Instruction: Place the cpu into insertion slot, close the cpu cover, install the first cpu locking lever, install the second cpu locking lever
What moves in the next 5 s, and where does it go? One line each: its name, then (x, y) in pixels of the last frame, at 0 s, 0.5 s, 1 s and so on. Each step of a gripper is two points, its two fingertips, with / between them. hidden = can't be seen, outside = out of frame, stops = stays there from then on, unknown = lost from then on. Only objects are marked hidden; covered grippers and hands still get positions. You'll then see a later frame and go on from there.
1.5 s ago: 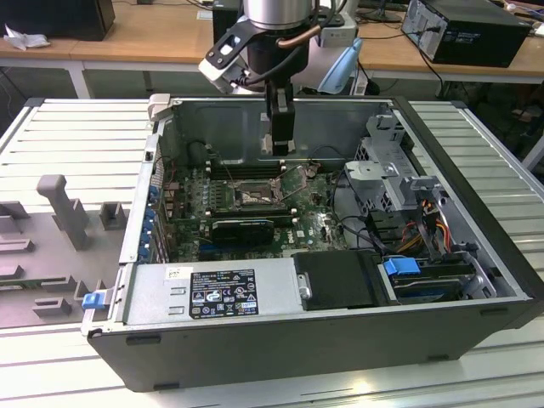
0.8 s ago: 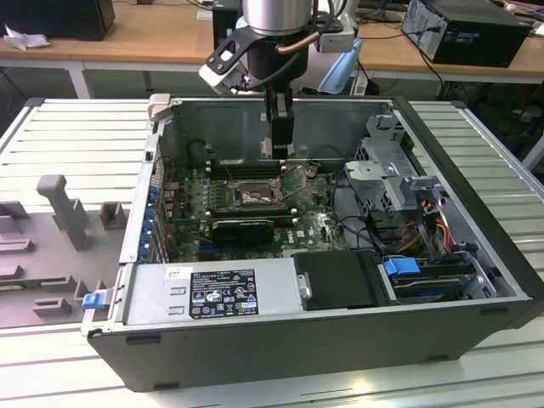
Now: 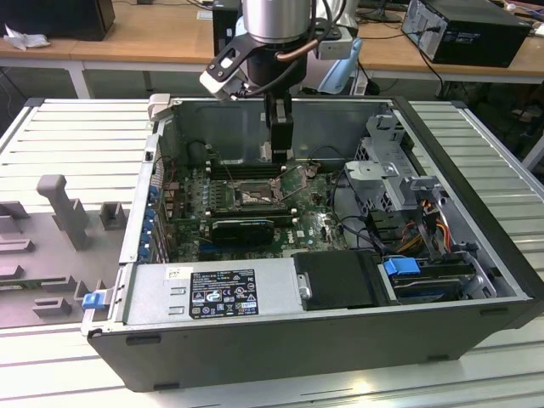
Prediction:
silver CPU chip: (277, 152) (276, 155) (275, 158) (274, 160) (274, 161) (274, 163) (273, 164) (273, 165) stops
gripper: (279, 163)/(276, 145) (278, 165)/(275, 147) (277, 168)/(275, 150) (276, 170)/(274, 152) (276, 172)/(274, 154) (276, 173)/(274, 155) (276, 174)/(273, 156) (276, 176)/(273, 158) stops

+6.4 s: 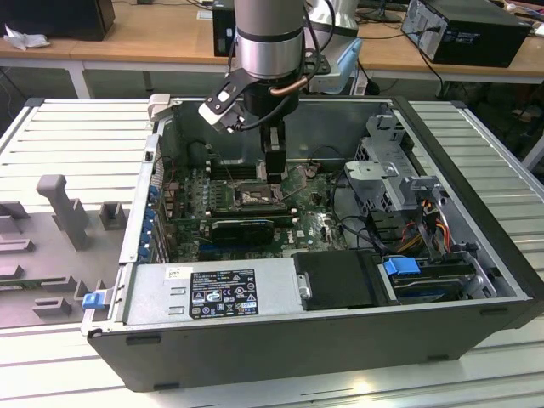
silver CPU chip: (272, 173) (269, 177) (267, 182) (264, 186) (264, 187) (263, 188) (262, 189) (261, 190) (258, 191) stops
gripper: (274, 183)/(272, 164) (271, 186)/(269, 168) (266, 191)/(264, 174) (265, 195)/(263, 177) (265, 196)/(263, 178) (265, 198)/(263, 180) (265, 199)/(262, 181) (262, 199)/(260, 182) (259, 201)/(257, 184) stops

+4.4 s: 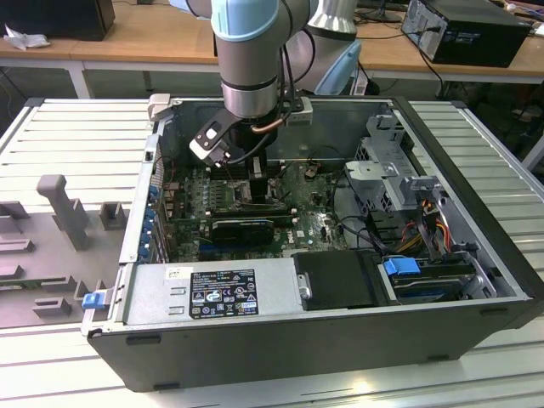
gripper: (259, 202)/(256, 184) (258, 202)/(256, 185) (258, 203)/(256, 186) (258, 204)/(255, 187) (258, 205)/(255, 185) (258, 202)/(255, 182) (258, 198)/(255, 180) (257, 193)/(256, 184) (257, 186)/(257, 186) (257, 182)/(257, 182) (258, 177)/(258, 176)

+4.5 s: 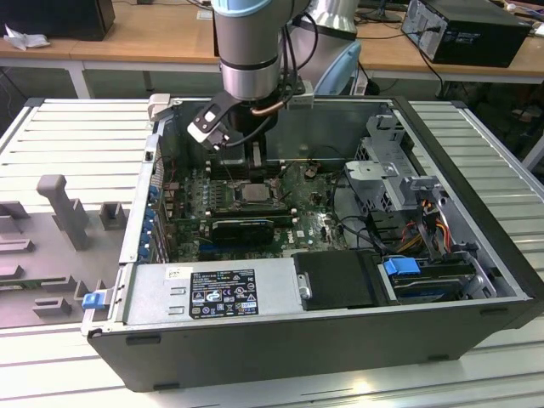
gripper: (257, 182)/(257, 182) (258, 177)/(258, 176) (265, 176)/(265, 176) (266, 166)/(266, 166) (267, 159)/(267, 159) (278, 159)/(278, 159) (292, 162)/(292, 161) (301, 165)/(301, 165) (309, 166)/(309, 166) (313, 169)/(313, 169) (309, 171)/(309, 171)

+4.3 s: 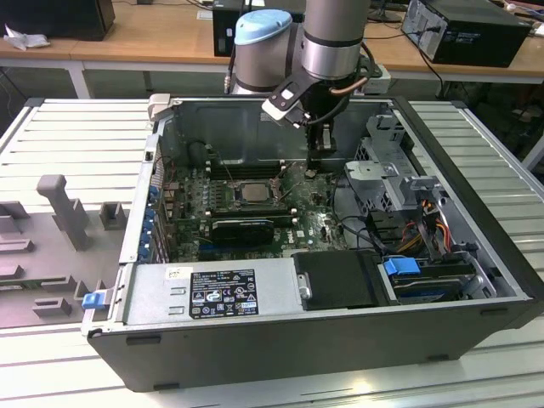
metal CPU socket cover: (291, 182) (288, 181) (285, 180) (282, 179) (279, 177) (277, 177) (275, 177) (274, 177) (272, 179) (266, 183) (261, 188)
gripper: (313, 168)/(313, 168) (312, 171)/(312, 171) (304, 171)/(304, 171) (298, 171)/(298, 171) (294, 171)/(294, 171) (292, 171)/(292, 171) (290, 171)/(290, 171) (289, 171)/(289, 171) stops

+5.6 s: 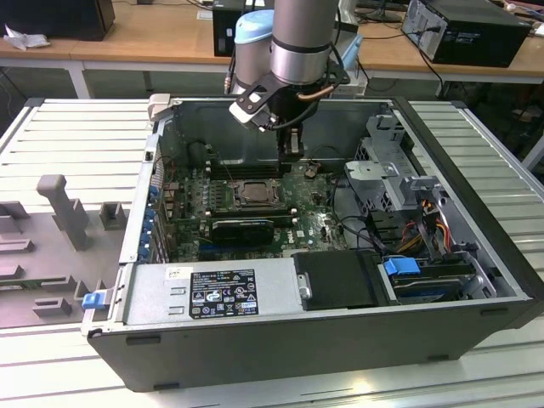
gripper: (284, 171)/(284, 171) (282, 171)/(282, 171) (279, 171)/(279, 171) (275, 172)/(275, 172) (269, 177)/(269, 177) (263, 182)/(263, 182) (260, 182)/(260, 182) (257, 183)/(257, 182) stops

